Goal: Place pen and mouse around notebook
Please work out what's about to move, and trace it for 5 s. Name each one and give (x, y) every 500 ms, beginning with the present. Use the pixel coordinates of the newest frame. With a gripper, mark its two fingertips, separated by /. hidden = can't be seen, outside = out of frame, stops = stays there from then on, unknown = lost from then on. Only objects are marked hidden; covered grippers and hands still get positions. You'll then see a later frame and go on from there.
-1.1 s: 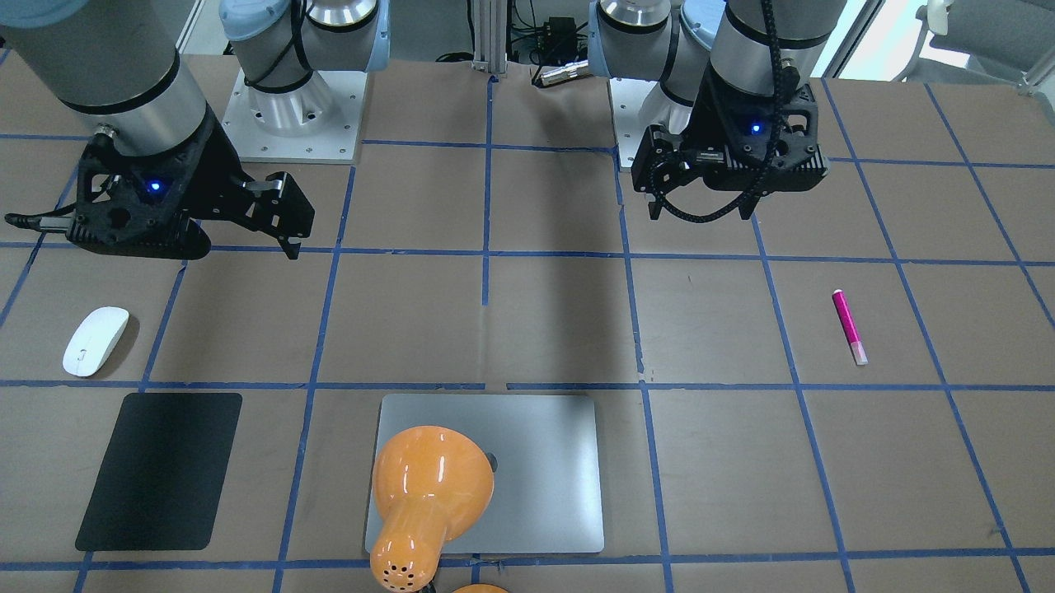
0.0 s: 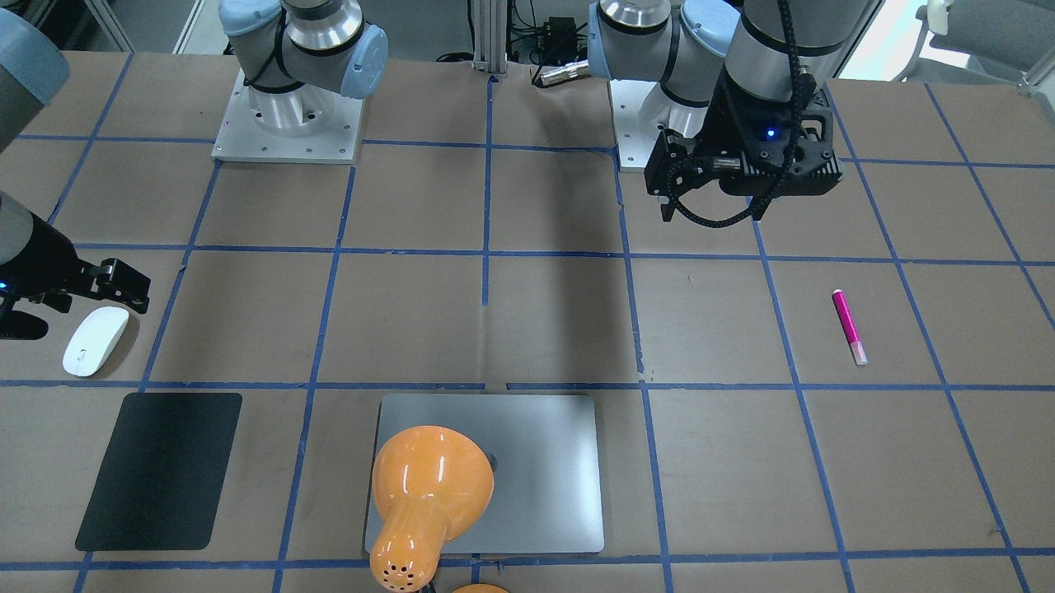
white computer mouse: (96, 341) (96, 341) (96, 341) (93, 345) (83, 358) (73, 372) (117, 415) (162, 450) (170, 454) (178, 458) (178, 458)
pink pen: (849, 328) (849, 328) (849, 328) (846, 327) (834, 325) (823, 322) (745, 317) (642, 312) (562, 310) (486, 308) (485, 309)
robot's left gripper: (752, 216)/(671, 218) (829, 250)/(756, 255) (891, 320)/(830, 315) (874, 335)/(826, 330) (850, 335)/(835, 333) (842, 329)/(830, 329) (760, 325)/(749, 331) (619, 306)/(612, 315) (526, 298)/(523, 310) (493, 307)/(490, 319) (493, 301)/(488, 324)
robot's right gripper: (145, 306)/(74, 305) (127, 300)/(64, 297) (128, 316)/(67, 314) (130, 337)/(70, 336) (120, 346)/(76, 345) (99, 355)/(57, 355) (149, 429)/(104, 430) (202, 457)/(160, 458) (209, 459)/(144, 459) (185, 435)/(110, 437) (211, 306)/(126, 310)

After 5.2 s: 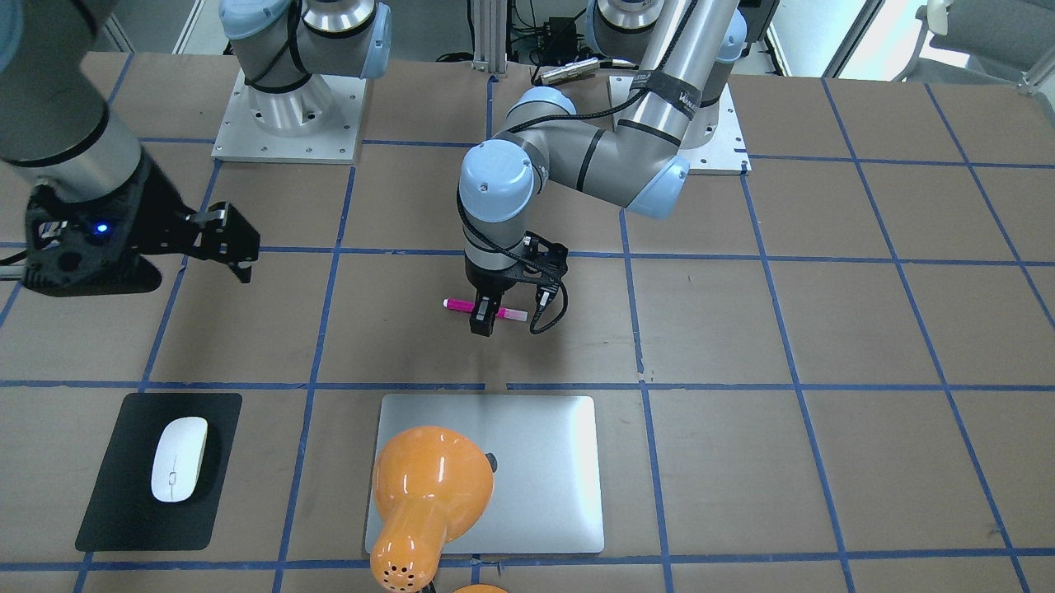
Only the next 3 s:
robot's left gripper: (497, 296)/(487, 328) (542, 267)/(496, 301) (655, 228)/(589, 238) (746, 205)/(672, 210) (754, 199)/(679, 204) stops
robot's right gripper: (246, 278)/(160, 282) (283, 250)/(196, 251) (263, 251)/(175, 249) stops

